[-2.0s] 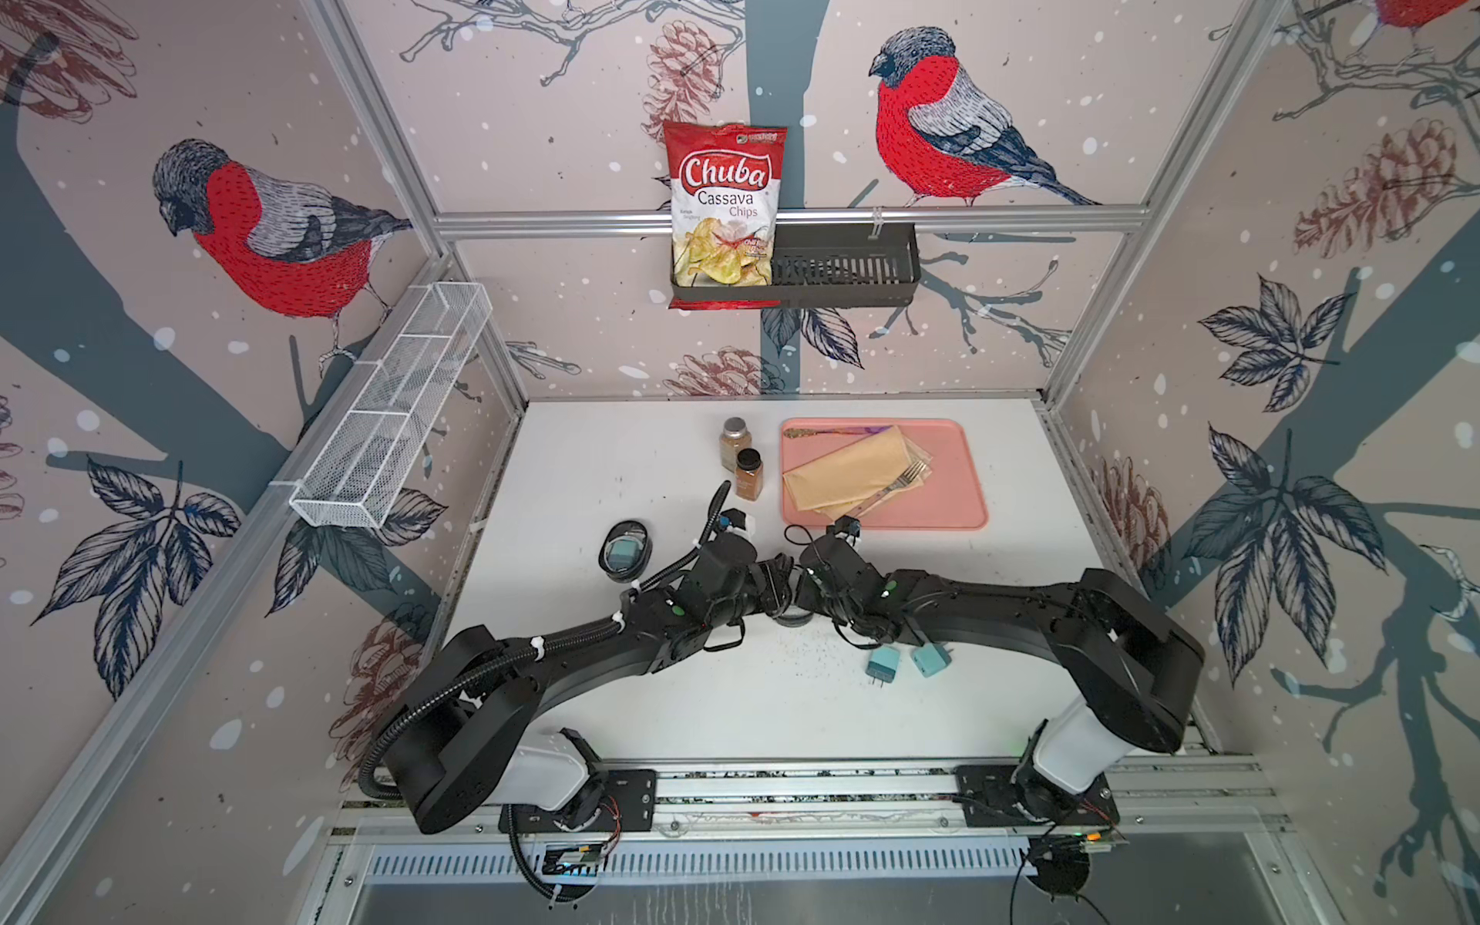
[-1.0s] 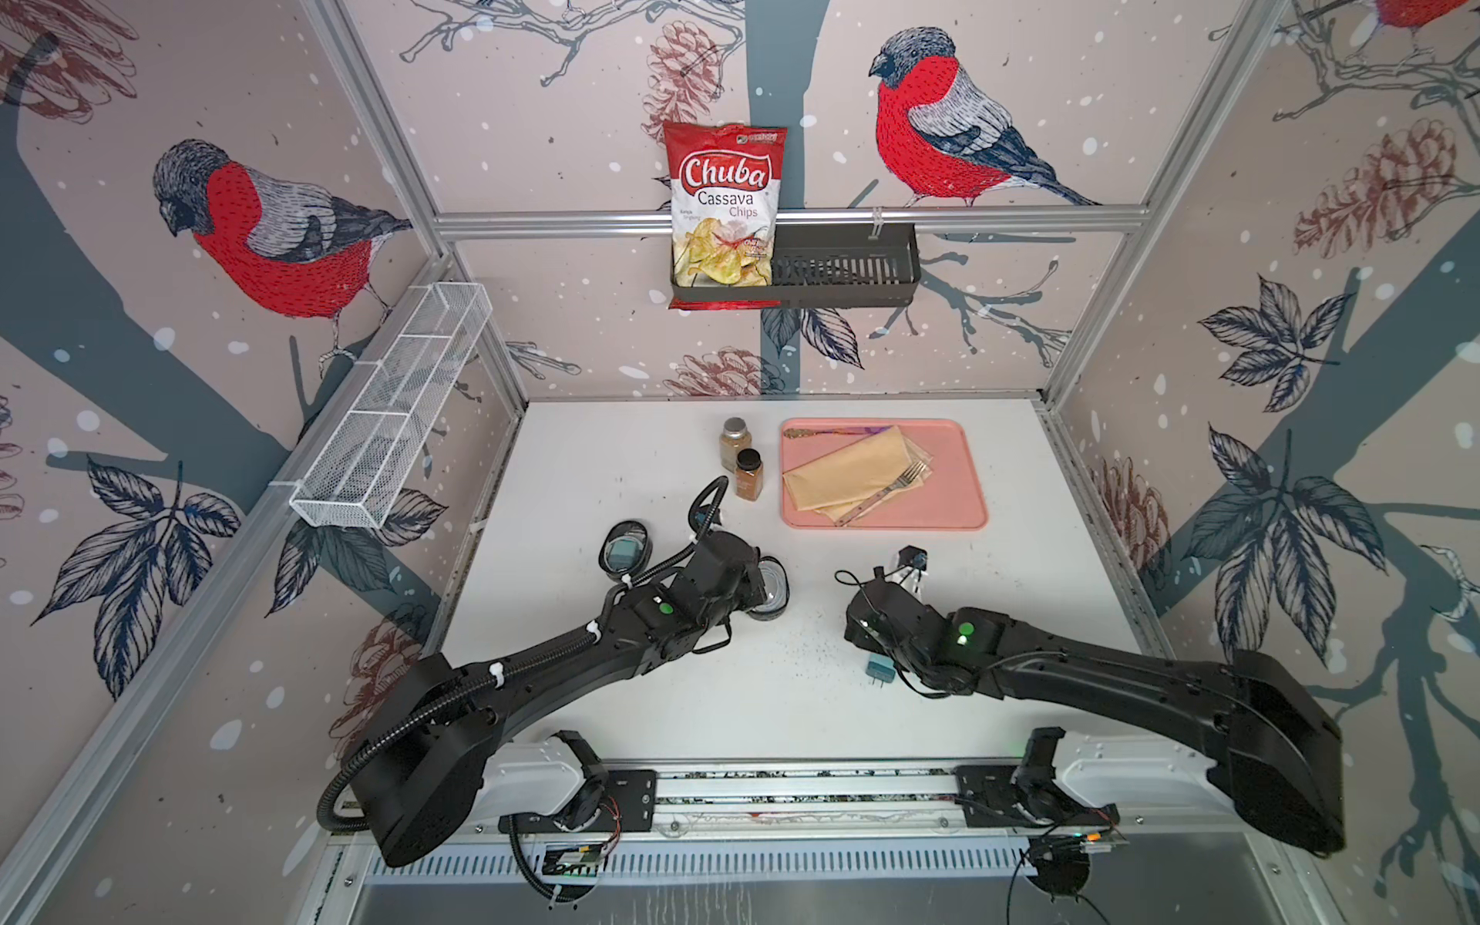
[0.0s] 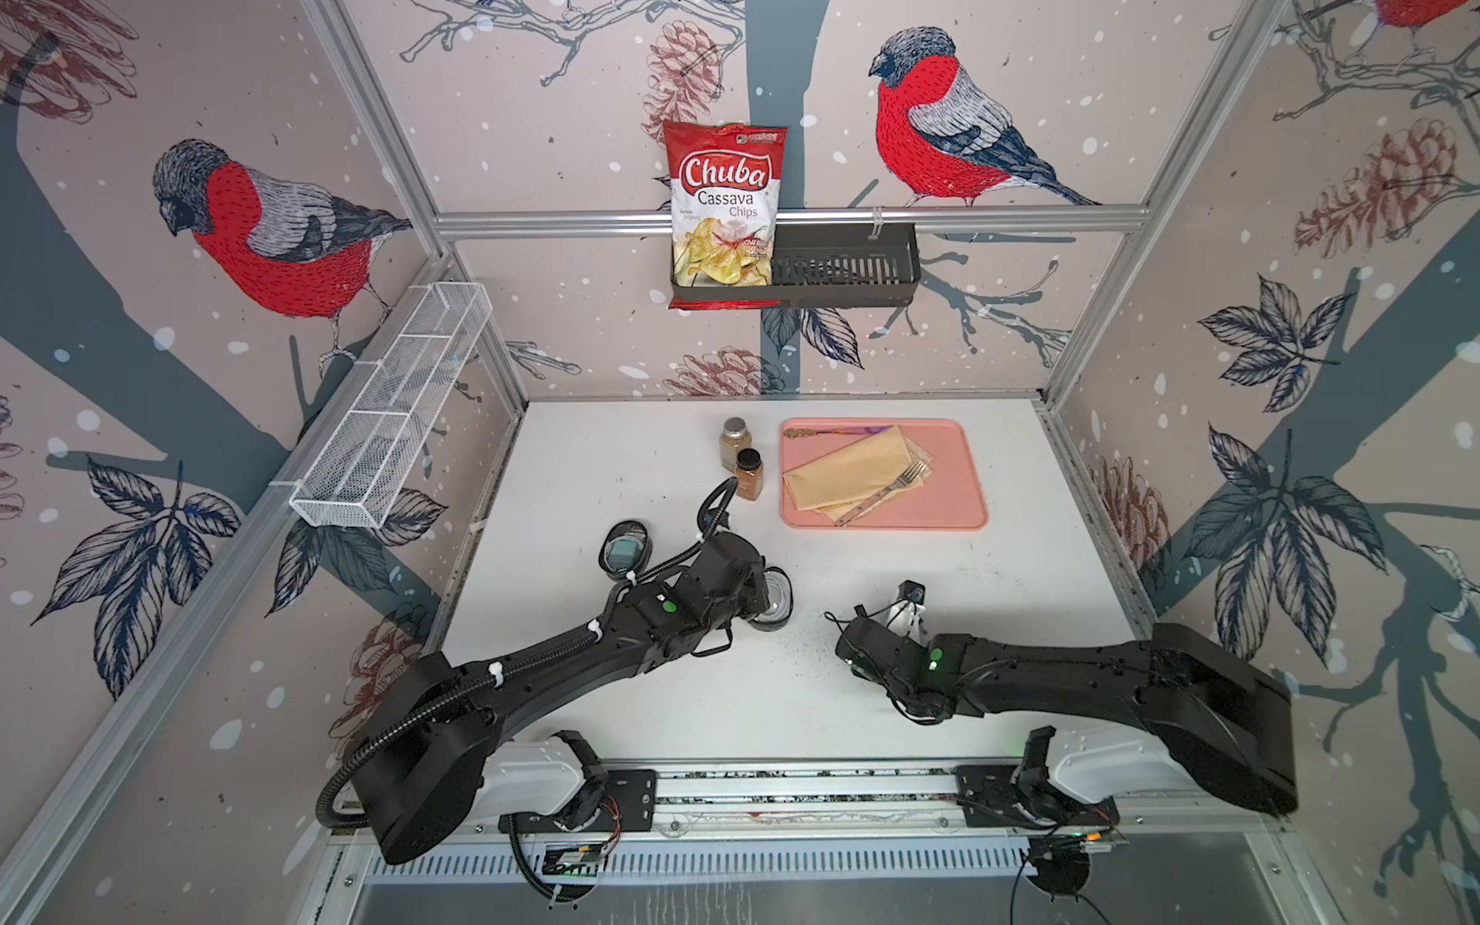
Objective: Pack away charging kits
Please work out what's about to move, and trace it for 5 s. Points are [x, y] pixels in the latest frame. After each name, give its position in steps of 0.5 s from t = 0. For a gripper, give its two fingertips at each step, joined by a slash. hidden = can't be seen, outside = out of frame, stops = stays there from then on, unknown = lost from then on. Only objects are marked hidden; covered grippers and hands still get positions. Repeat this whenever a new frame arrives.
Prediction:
black-rimmed clear zip pouch: [768, 597] [787, 607] [799, 615] stops
robot's left gripper: [756, 576]/[759, 576] [776, 587]/[778, 587] [790, 590]/[792, 589] [801, 590]/[804, 590] [804, 599]/[806, 598] [803, 597]/[805, 597] [795, 590]/[817, 589] [735, 582]/[781, 578] [712, 591]/[761, 588] [734, 582]/[781, 577] [749, 584]/[793, 580]
robot's right gripper: [864, 647]/[883, 653] [842, 622]/[863, 628] [819, 594]/[839, 601] [808, 597]/[827, 603] [799, 604]/[819, 609] [795, 603]/[823, 611] [817, 593]/[847, 604] [824, 590]/[857, 602] [823, 604]/[836, 608] [819, 623]/[823, 625] [824, 612]/[838, 617]

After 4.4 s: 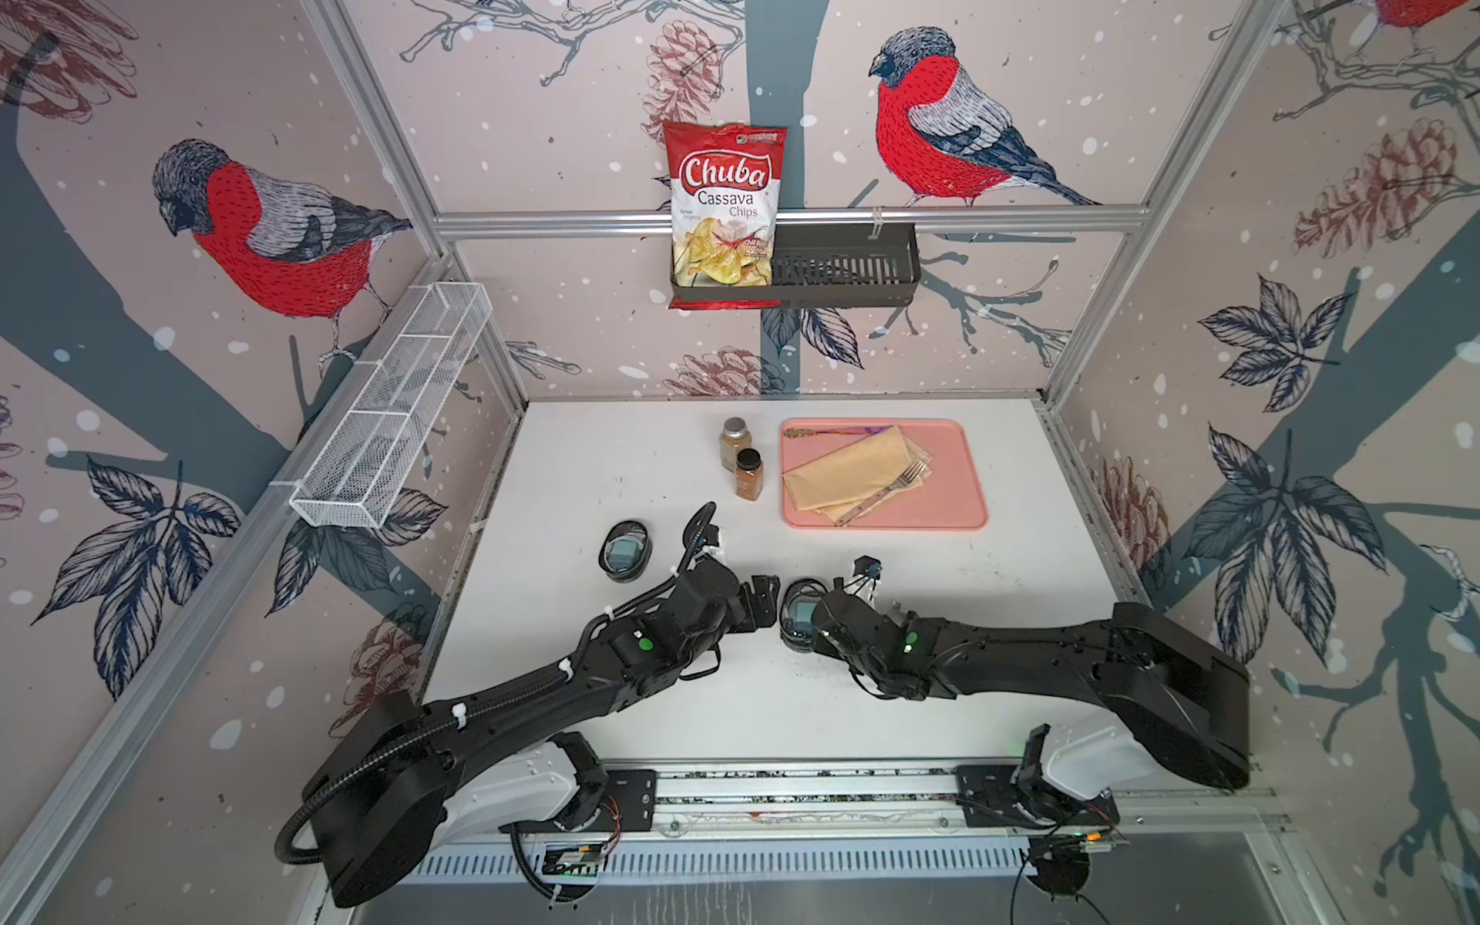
robot's left gripper: [728, 585]/[777, 580] [747, 584]/[791, 580] [753, 587]/[796, 583] [755, 593]/[796, 590] [756, 602]/[796, 599] [759, 608]/[797, 605] [773, 610]/[807, 604] [783, 611]/[807, 606] [784, 616]/[807, 611] [792, 614]/[810, 610] [800, 611]/[814, 608]
robot's right gripper: [819, 622]/[823, 623] [823, 620]/[833, 624] [831, 603]/[851, 610] [829, 614]/[840, 618] [820, 623]/[826, 625] [817, 620]/[817, 620] [817, 620]/[817, 620] [818, 620]/[818, 620] [817, 620]/[817, 620] [817, 620]/[817, 620] [820, 621]/[832, 624]

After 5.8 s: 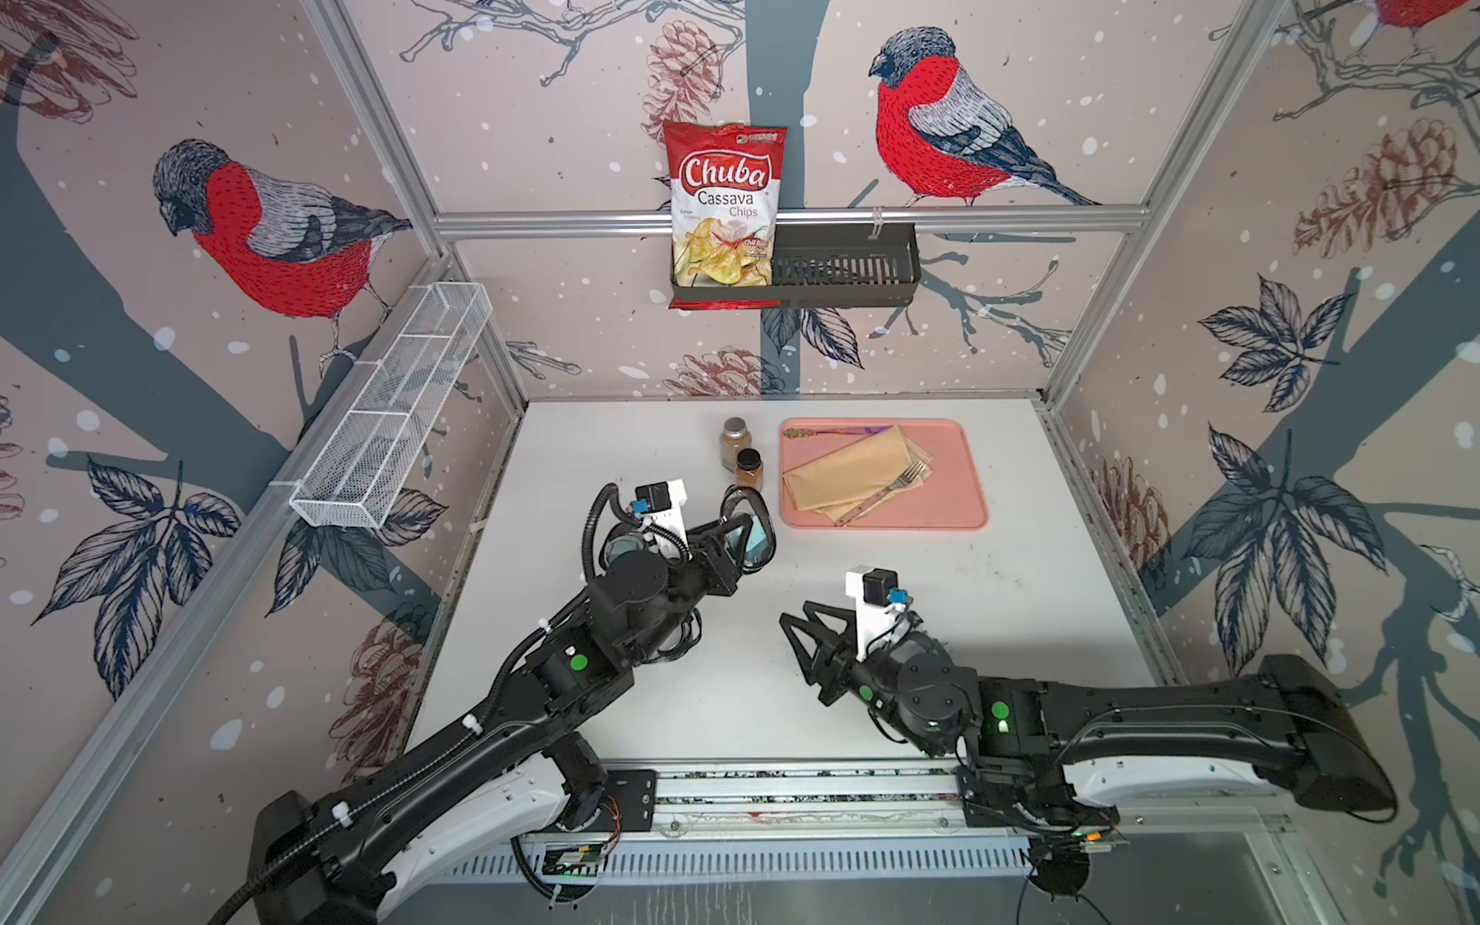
black-rimmed clear zip pouch: [745, 530] [733, 524] [740, 530] [747, 518] [742, 513] [739, 511] [738, 511] [736, 513] [737, 521] [727, 527] [712, 531]
robot's left gripper: [733, 519]/[749, 518] [717, 509]/[732, 513] [725, 515]/[739, 523] [734, 502]/[749, 513] [731, 498]/[746, 508] [722, 495]/[737, 503] [723, 497]/[738, 506] [722, 497]/[737, 505] [719, 508]/[733, 515] [720, 522]/[732, 529] [707, 525]/[716, 536]
robot's right gripper: [782, 618]/[803, 607] [729, 601]/[742, 591] [719, 598]/[732, 587] [732, 590]/[745, 577] [732, 577]/[746, 564] [723, 582]/[736, 569] [718, 564]/[729, 555] [723, 558]/[724, 558] [759, 562]/[759, 562] [762, 562]/[763, 562] [752, 554]/[753, 553]

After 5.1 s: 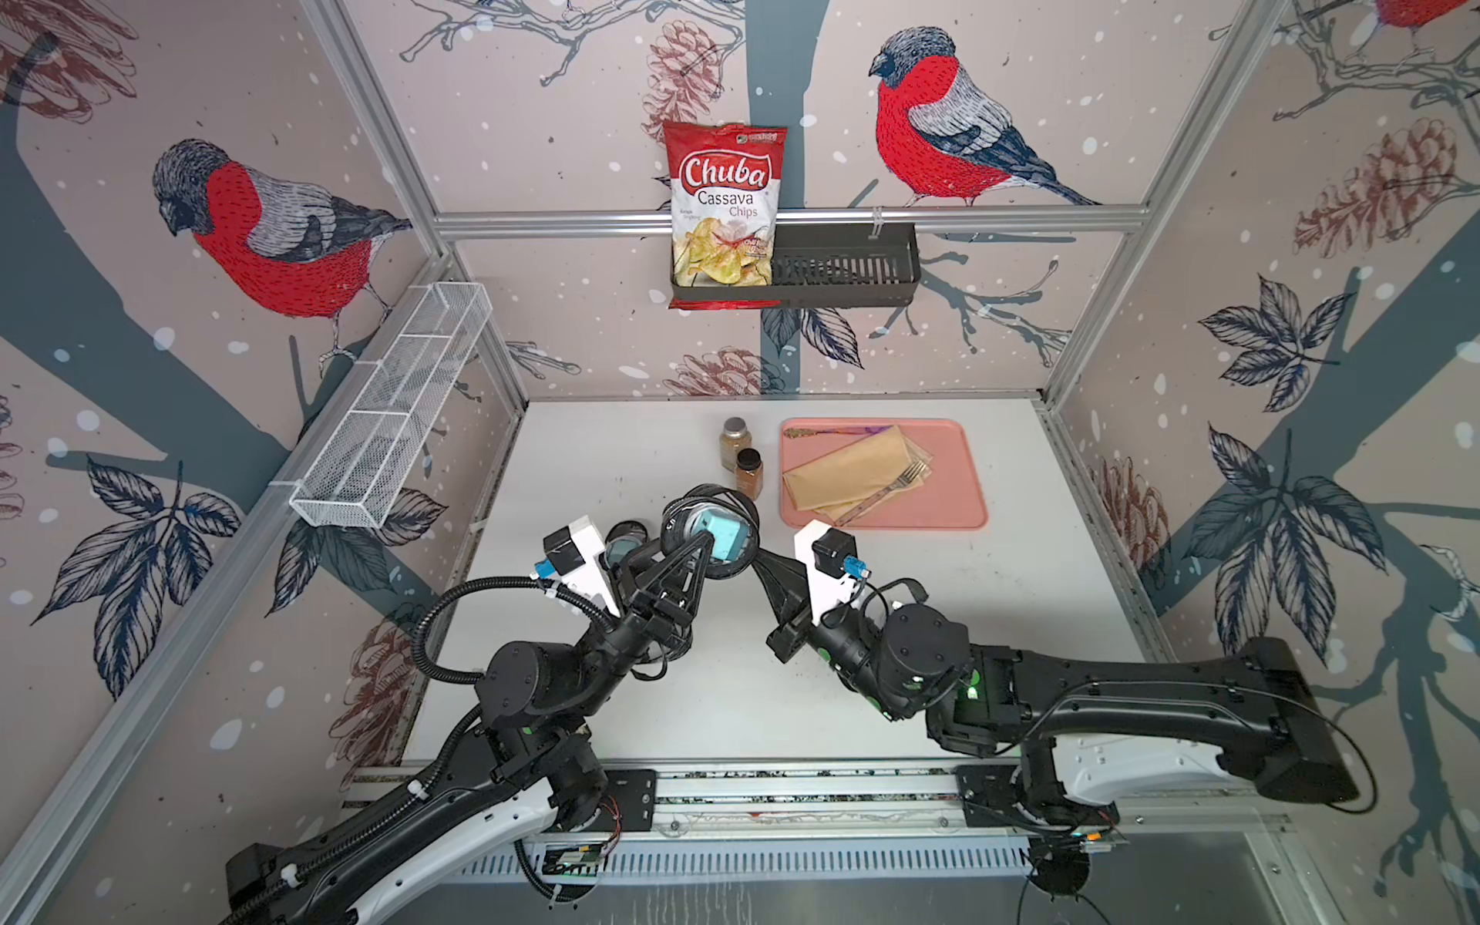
black-rimmed clear zip pouch: [710, 532] [709, 531] [708, 530] [713, 531] [741, 538] [755, 538] [761, 532] [767, 526] [762, 518] [753, 523] [753, 529]
teal charger plug: [719, 536] [715, 535] [711, 533] [713, 534] [742, 542] [758, 544] [764, 540] [771, 537] [763, 529] stops
robot's left gripper: [704, 524]/[713, 536] [700, 519]/[711, 538] [706, 520]/[713, 529] [731, 521]/[743, 531] [765, 536]/[779, 545] [779, 549]/[794, 557] [788, 549]/[803, 558] [767, 552]/[792, 568] [761, 533]/[786, 554] [764, 529]/[775, 538] [762, 531]/[774, 539]
robot's right gripper: [750, 552]/[751, 551] [733, 545]/[734, 544] [723, 557]/[723, 557] [763, 533]/[763, 532] [786, 529]/[787, 529] [801, 532]/[801, 531] [804, 526]/[805, 526] [800, 530]/[800, 530] [793, 540]/[793, 540] [779, 540]/[780, 540] [788, 523]/[788, 523]

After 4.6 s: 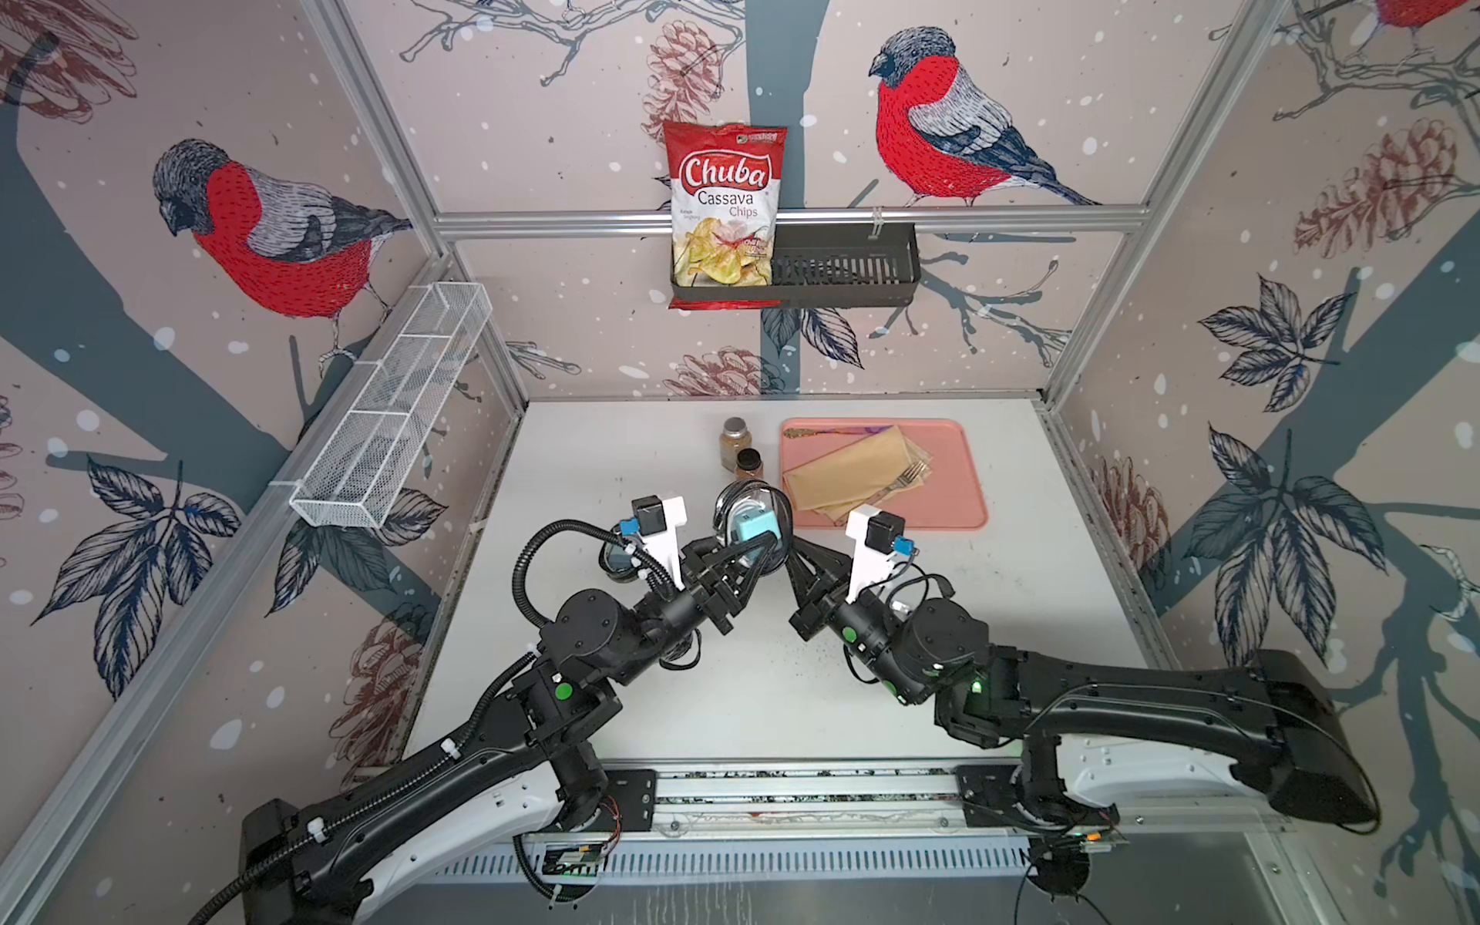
black-rimmed clear zip pouch: [752, 525] [754, 530] [776, 541] [790, 552] [793, 557] [812, 516] [809, 506] [798, 513] [801, 520] [807, 518] [795, 528]
teal charger plug: [756, 530] [758, 534] [777, 543] [791, 553] [795, 560] [812, 525] [805, 516] [794, 521] [797, 527] [803, 525] [795, 535]
robot's left gripper: [763, 529]/[772, 536] [764, 535]/[776, 542] [780, 550]/[794, 557] [793, 561]/[807, 569] [797, 567]/[812, 577] [784, 559]/[807, 582] [766, 544]/[798, 569] [775, 527]/[811, 561] [788, 512]/[810, 540] [800, 512]/[808, 522] [792, 516]/[804, 525]
robot's right gripper: [779, 539]/[779, 539] [790, 520]/[790, 520] [808, 509]/[808, 509] [820, 513]/[820, 513] [819, 525]/[820, 524] [846, 513]/[846, 513] stops

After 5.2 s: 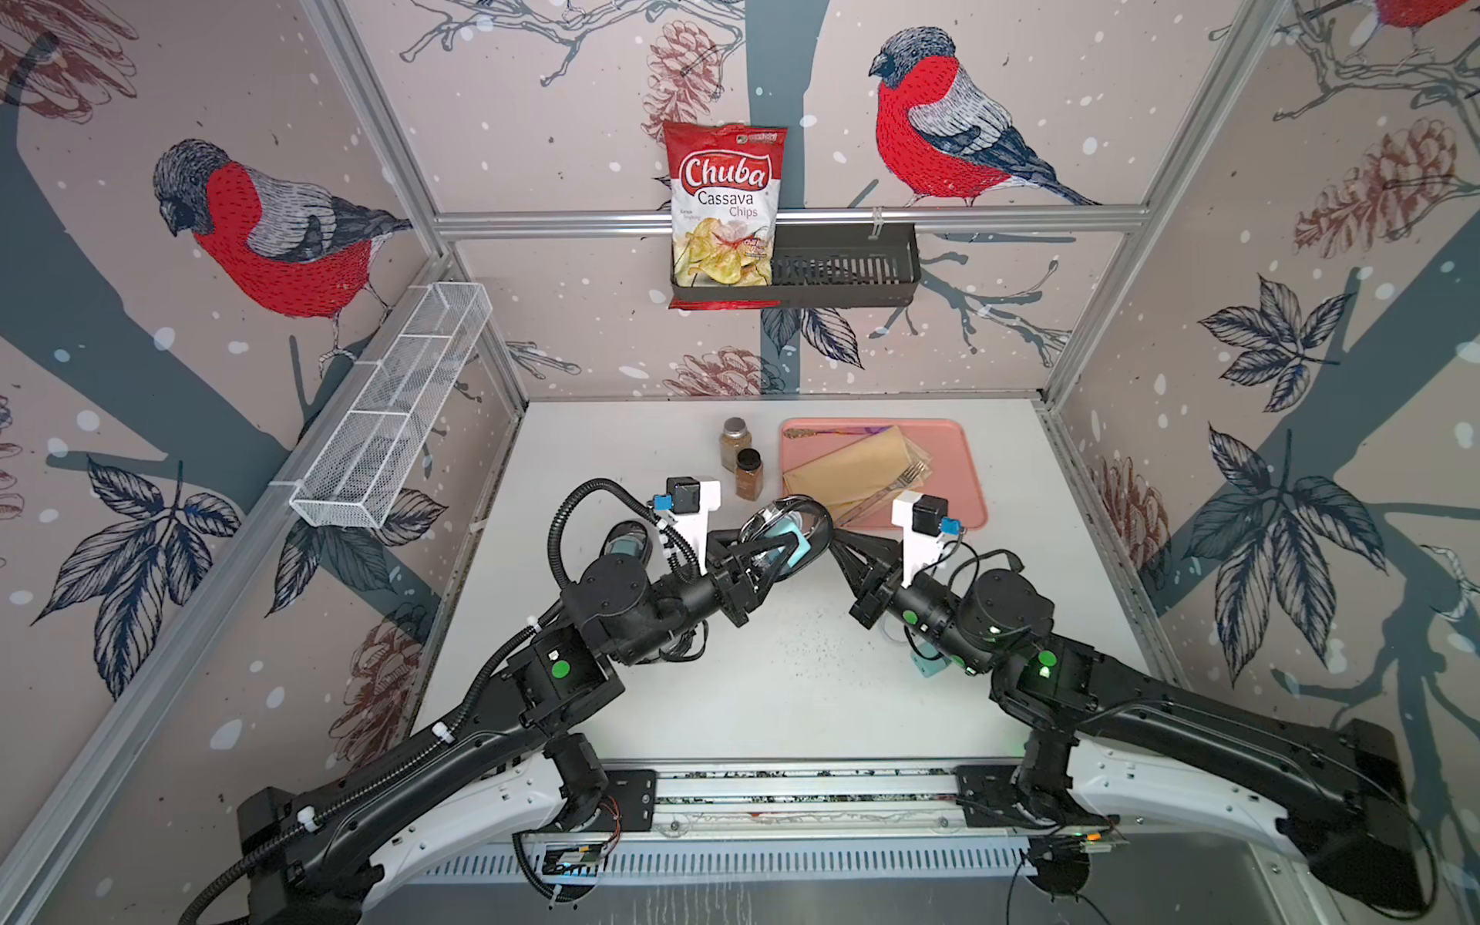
black-rimmed clear zip pouch: [786, 536] [777, 547] [776, 551] [779, 559] [781, 567] [784, 578] [777, 594] [740, 576] [765, 568] [772, 580] [765, 587]
teal charger plug: [786, 543] [777, 553] [776, 558] [777, 566] [779, 574] hidden hidden hidden hidden hidden hidden
robot's left gripper: [781, 529]/[794, 537] [770, 543]/[784, 551] [774, 550]/[790, 558] [770, 558]/[787, 565] [778, 567]/[795, 574] [782, 581]/[799, 589] [775, 594]/[792, 601] [736, 580]/[753, 578] [767, 569]/[782, 565] [770, 588]/[784, 582] [762, 589]/[776, 582]
robot's right gripper: [828, 529]/[828, 529] [824, 539]/[824, 539] [823, 526]/[823, 525] [819, 527]/[819, 526] [820, 523]/[820, 522] [821, 537]/[821, 536] [803, 552]/[805, 541] [835, 593]/[875, 529] [901, 549]/[956, 538] [916, 519]/[946, 540] [894, 533]/[912, 560]

